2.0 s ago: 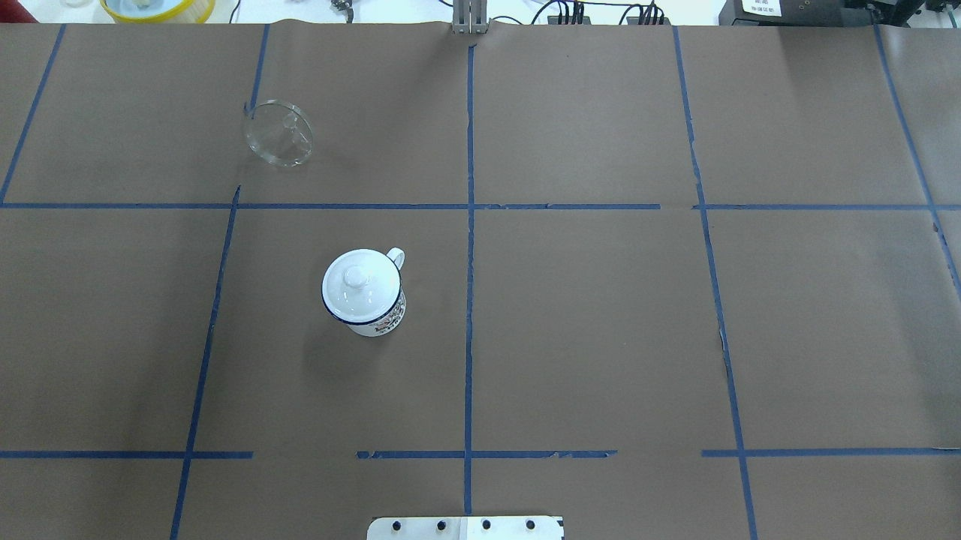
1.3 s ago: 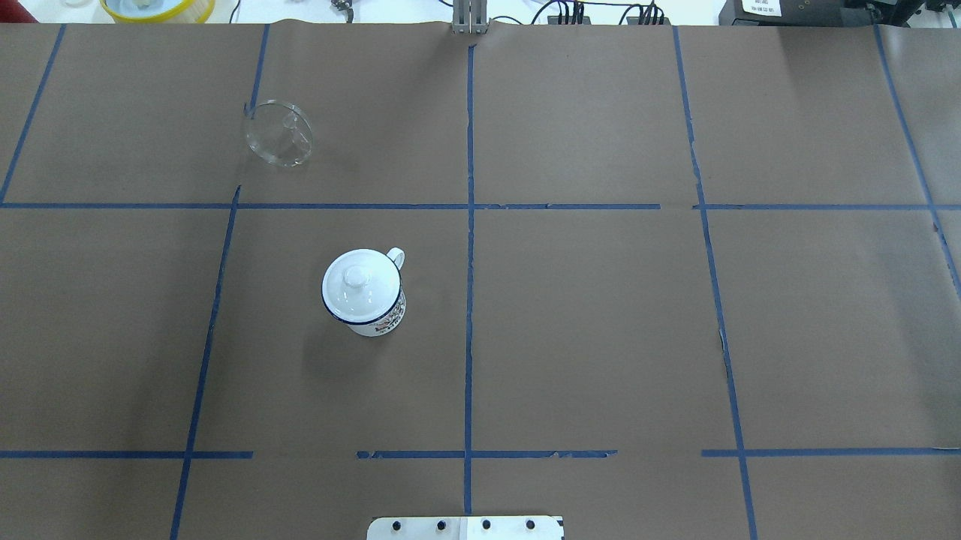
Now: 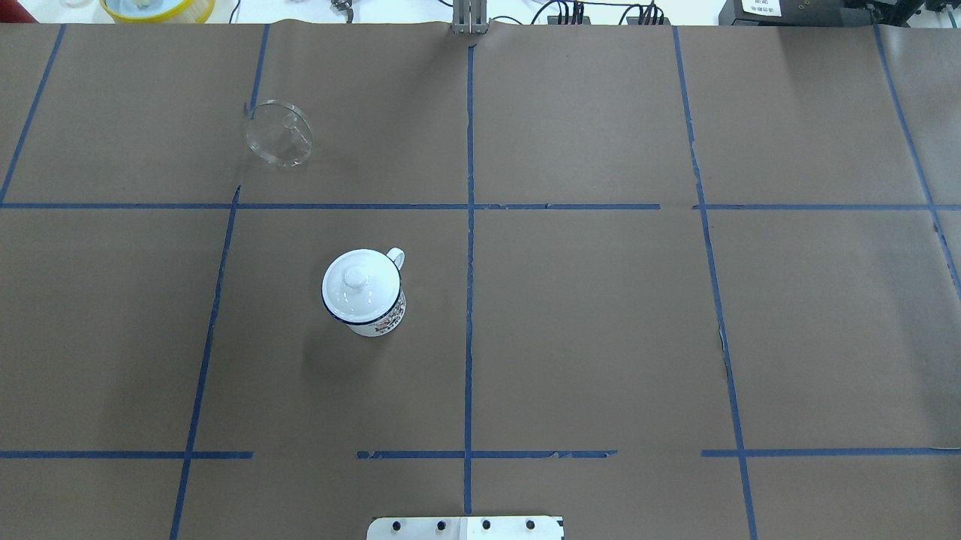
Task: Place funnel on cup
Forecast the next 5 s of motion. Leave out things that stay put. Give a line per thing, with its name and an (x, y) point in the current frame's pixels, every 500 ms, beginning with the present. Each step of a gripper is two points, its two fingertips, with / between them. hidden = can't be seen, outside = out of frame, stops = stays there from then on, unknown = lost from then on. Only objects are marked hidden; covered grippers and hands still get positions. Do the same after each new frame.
white round lid: (360, 285) (360, 285) (360, 285) (360, 285) (360, 285) (360, 285) (360, 285) (360, 285) (360, 285) (358, 282) (346, 271)
robot's left gripper: outside (5, 107)/(81, 106) (143, 157)/(216, 154) (206, 186)/(278, 182) (270, 235)/(338, 233) (301, 255)/(367, 253) (318, 261)/(375, 261) (330, 274)/(376, 273) (335, 277)/(374, 276) (339, 279)/(374, 278) (345, 278)/(370, 278)

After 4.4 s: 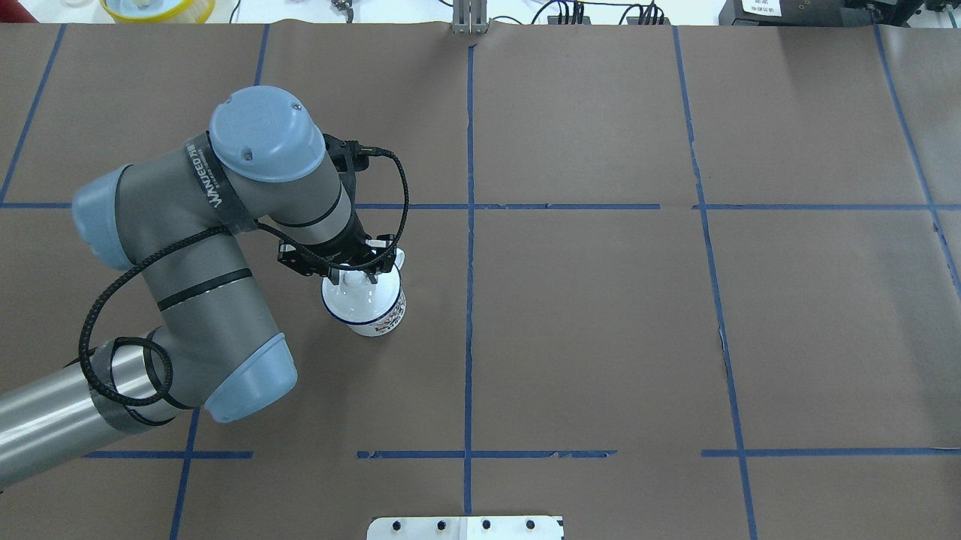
white round lid: (360, 285) (349, 274) (338, 263) (324, 253) (288, 251) (252, 248) (255, 257) (249, 266) stops
robot's left gripper: (338, 278)/(374, 278) (345, 279)/(369, 278) (340, 273)/(365, 273) (304, 241)/(331, 240) (231, 214)/(259, 216) (217, 238)/(243, 239) (239, 250)/(262, 252) (232, 260)/(255, 261) (218, 257)/(267, 261) (230, 235)/(289, 232) (262, 193)/(312, 165)

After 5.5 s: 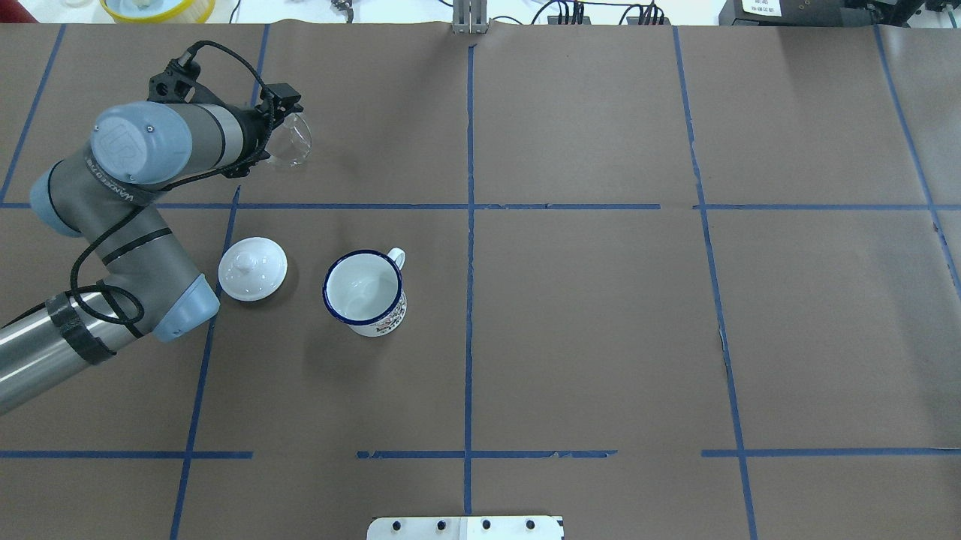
clear glass funnel: (278, 133) (278, 133) (278, 133) (278, 133) (276, 131) (280, 125) (283, 125) (258, 144) (248, 179) (302, 236) (345, 271)
robot's left gripper: (266, 151)/(297, 109) (249, 129)/(275, 86) (259, 122)/(284, 79) (274, 113)/(289, 87) (286, 102)/(287, 100) (295, 90)/(296, 88) (306, 88)/(308, 86) (295, 109)/(297, 108) (292, 163)/(296, 163) (341, 231)/(345, 231) (379, 268)/(382, 269)

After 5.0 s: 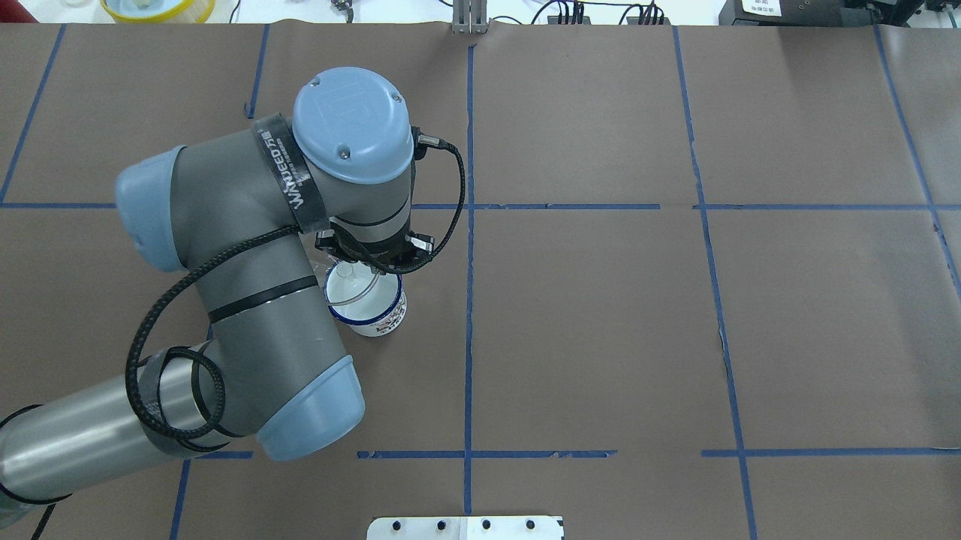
clear glass funnel: (344, 270) (356, 281) stops
robot's left gripper: (378, 267)/(381, 267) (390, 290)/(393, 291) (390, 296)/(408, 300) (361, 264)/(425, 275) (269, 146)/(340, 147) (32, 77)/(105, 89) outside outside outside stops

